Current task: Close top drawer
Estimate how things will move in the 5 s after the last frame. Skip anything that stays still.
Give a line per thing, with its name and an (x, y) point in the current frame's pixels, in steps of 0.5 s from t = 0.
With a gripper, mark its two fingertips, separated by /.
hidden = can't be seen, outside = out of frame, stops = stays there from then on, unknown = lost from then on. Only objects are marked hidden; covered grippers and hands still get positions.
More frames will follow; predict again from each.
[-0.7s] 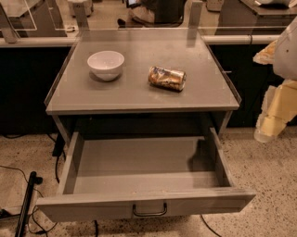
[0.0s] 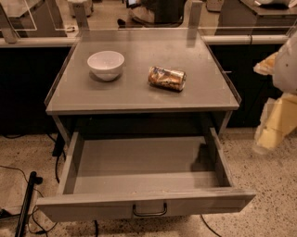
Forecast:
robot gripper with yellow fingers: (254, 69)/(259, 150) (245, 115)/(249, 160) (237, 162)/(238, 170) (234, 166)/(235, 174) (230, 182)/(231, 190) (222, 193)/(223, 202) (213, 204)/(215, 213) (205, 211)/(206, 219) (195, 209)/(196, 216) (189, 207)/(190, 214) (189, 207)/(190, 214)

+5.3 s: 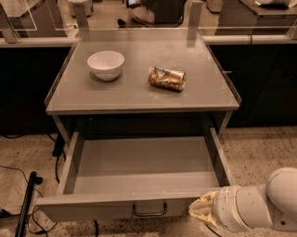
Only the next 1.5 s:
gray top drawer: (146, 170) (146, 161) (145, 140) (144, 131)
robot gripper with yellow fingers: (189, 207)/(190, 214) (185, 191)/(181, 217) (181, 163)/(176, 212) (169, 153)/(167, 172)

